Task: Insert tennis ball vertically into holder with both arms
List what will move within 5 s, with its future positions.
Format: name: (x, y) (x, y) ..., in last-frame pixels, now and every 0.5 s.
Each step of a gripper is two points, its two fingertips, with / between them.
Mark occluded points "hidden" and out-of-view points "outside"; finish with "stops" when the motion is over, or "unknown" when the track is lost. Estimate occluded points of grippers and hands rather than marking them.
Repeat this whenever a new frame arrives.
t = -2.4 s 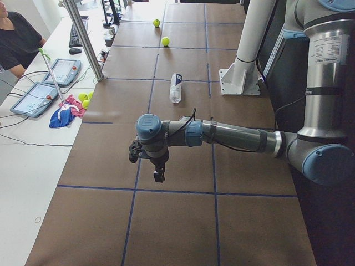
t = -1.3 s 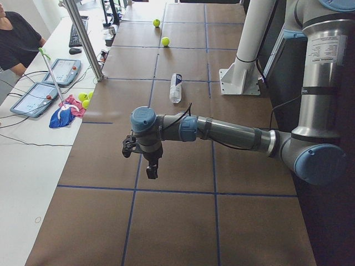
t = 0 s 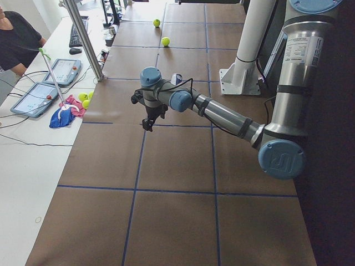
robot's left gripper: (151, 131)/(162, 120) (153, 98)/(166, 90) (163, 83)/(175, 79) (165, 74)/(177, 72) (169, 75)/(182, 75) (170, 76)/(182, 76) (173, 76)/(185, 77) (172, 78)/(184, 79) (171, 82)/(183, 83) (172, 84)/(183, 85) (172, 85)/(183, 86)

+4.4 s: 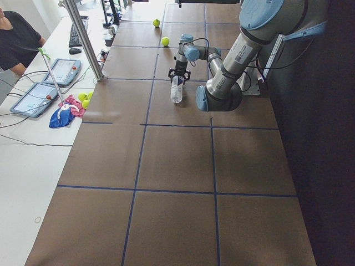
clear tennis ball can: (177, 89) (177, 89) (178, 87) (178, 79) (178, 66) (175, 58) (174, 57) (172, 56) (174, 60) (177, 64) (178, 65)
robot's left gripper: (172, 83)/(183, 85) (172, 85)/(183, 86) (172, 85)/(182, 86) (170, 74)/(180, 75) (168, 58)/(178, 58) (164, 44)/(172, 41) (160, 43)/(168, 38) (162, 48)/(170, 43) (167, 57)/(174, 51) (170, 55)/(178, 50) (170, 54)/(179, 50)
robot's right gripper: (181, 7)/(179, 3) (181, 7)/(179, 3) (181, 8)/(179, 4) (181, 8)/(179, 4) (180, 8)/(179, 4) (177, 8)/(175, 4) (171, 11)/(169, 7) (167, 16)/(165, 12) (164, 20)/(163, 16) (164, 24)/(162, 19) (164, 25)/(162, 19)

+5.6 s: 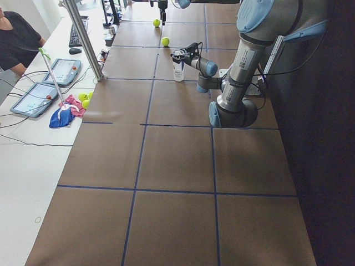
yellow tennis ball: (165, 42) (165, 42) (165, 42) (165, 41) (164, 41) (166, 41) (170, 41) (174, 42) (178, 45) (180, 50) (180, 59)
robot's right gripper: (164, 25)/(162, 20) (166, 33)/(164, 28) (167, 40)/(164, 35) (167, 43)/(165, 37) (166, 44)/(164, 40) (164, 40)/(162, 36) (168, 39)/(168, 37) (173, 44)/(173, 42) (179, 47)/(179, 46) stops

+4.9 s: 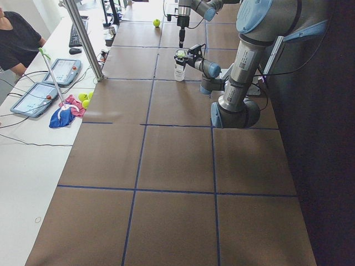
yellow tennis ball: (180, 56) (178, 70) (177, 75) stops
robot's right gripper: (181, 48)/(180, 46) (181, 48)/(180, 46) (174, 41)/(174, 40) (167, 32)/(167, 28) (164, 25)/(162, 20) (164, 23)/(162, 17) (164, 20)/(162, 14) (157, 19)/(155, 12) (156, 22)/(155, 15) (158, 25)/(156, 18) (157, 25)/(155, 19)

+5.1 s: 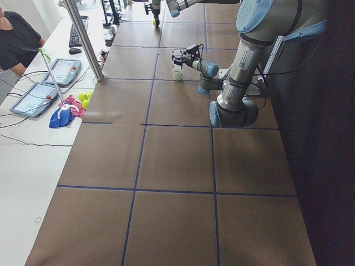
yellow tennis ball: (156, 23) (158, 23) (160, 22) (163, 24) (169, 32) (176, 39) (178, 48) (177, 58) (178, 66) stops
robot's right gripper: (157, 25)/(155, 19) (155, 23)/(153, 19) (157, 19)/(155, 15) (165, 29)/(165, 25) (173, 36)/(175, 34) (177, 42)/(179, 40) (177, 47)/(179, 44) (177, 49)/(178, 47) (176, 48)/(179, 45) (171, 41)/(174, 38) (166, 30)/(170, 29)

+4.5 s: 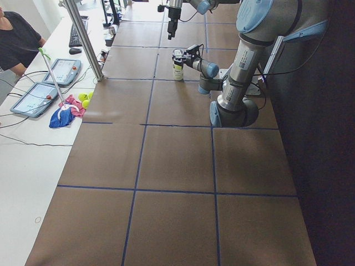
robot's left gripper: (173, 58)/(182, 52) (173, 53)/(182, 47) (172, 44)/(182, 38) (159, 41)/(168, 33) (137, 57)/(147, 49) (127, 87)/(137, 78) (120, 119)/(129, 108) (108, 149)/(119, 135) (110, 170)/(119, 152) (120, 183)/(126, 162) (147, 189)/(150, 168)
robot's right gripper: (170, 40)/(173, 37) (166, 30)/(169, 28) (166, 29)/(169, 27) (165, 26)/(167, 24) (164, 23)/(165, 19) (166, 20)/(167, 15) (168, 12)/(168, 7) (167, 9)/(167, 4) (168, 7)/(169, 2) (171, 4)/(172, 0) (174, 1)/outside

